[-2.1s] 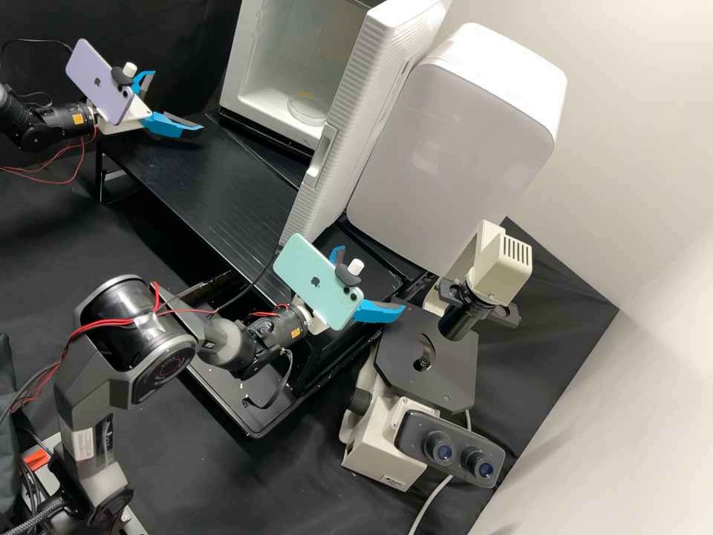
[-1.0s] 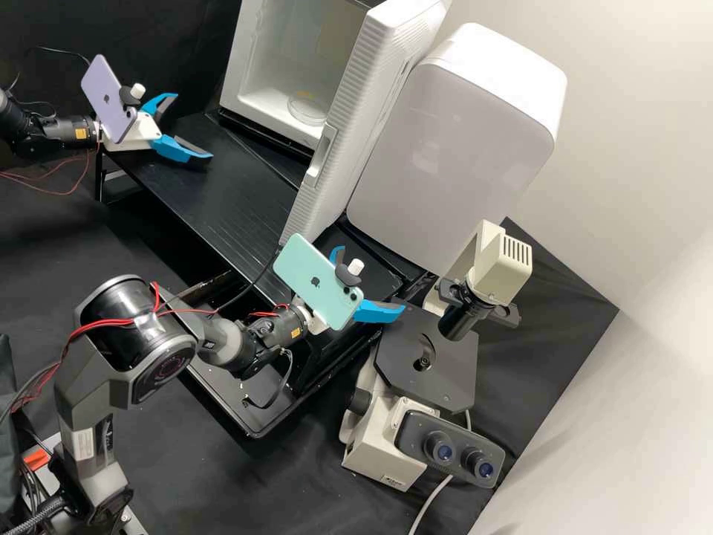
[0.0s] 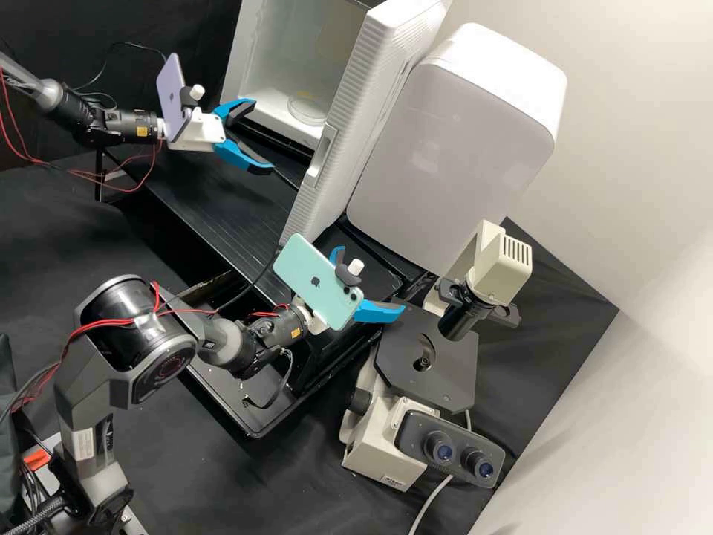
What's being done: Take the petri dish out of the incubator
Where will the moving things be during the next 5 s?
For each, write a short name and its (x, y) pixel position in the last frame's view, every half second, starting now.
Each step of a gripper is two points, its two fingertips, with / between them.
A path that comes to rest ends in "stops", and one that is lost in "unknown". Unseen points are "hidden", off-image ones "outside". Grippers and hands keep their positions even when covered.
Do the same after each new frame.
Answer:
left gripper: (256, 101)/(275, 167) (264, 94)/(290, 152) (271, 87)/(304, 137) (273, 80)/(313, 125) (274, 75)/(316, 118) (276, 73)/(318, 118) (281, 75)/(322, 121) (283, 74)/(326, 117) stops

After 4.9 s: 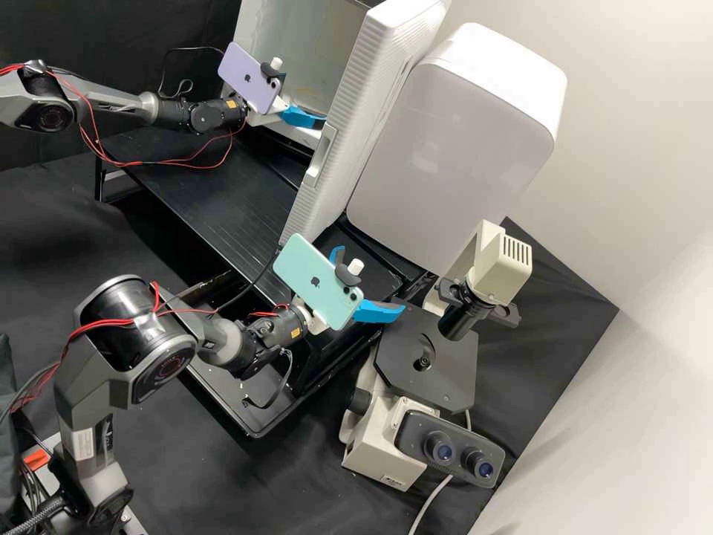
left gripper: (287, 74)/(329, 118) (287, 74)/(329, 118) (289, 74)/(329, 118) (292, 77)/(329, 121) (296, 79)/(330, 125) (295, 78)/(330, 125) (294, 77)/(329, 122) (293, 78)/(329, 121) (295, 79)/(329, 119) (298, 80)/(329, 117) (301, 81)/(329, 115)

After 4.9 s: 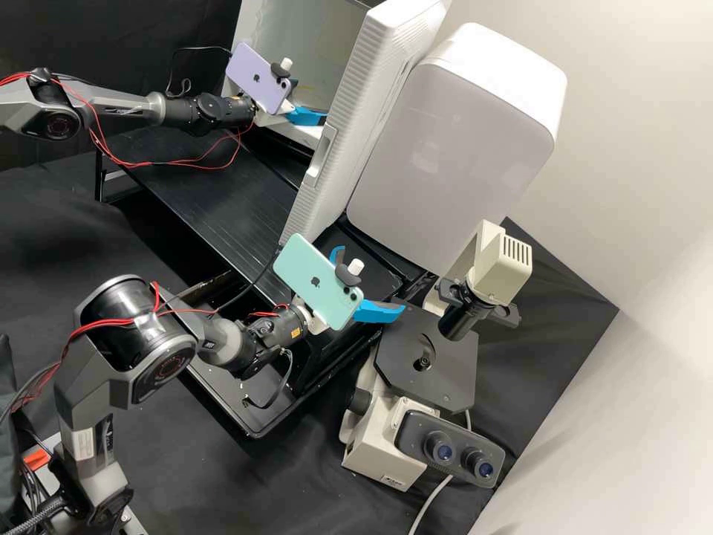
clear petri dish: (310, 106) (310, 105) (309, 105) (309, 109) (305, 115) (296, 123) (271, 143) (253, 158) (238, 159) (227, 163) (225, 168)
left gripper: (301, 81)/(329, 115) (302, 81)/(329, 115) (300, 81)/(328, 115) (302, 88)/(328, 123) (299, 94)/(324, 130) (290, 103)/(315, 140) (267, 120)/(289, 160) (251, 133)/(271, 176) (237, 133)/(255, 179) (227, 135)/(244, 184) (224, 140)/(242, 189)

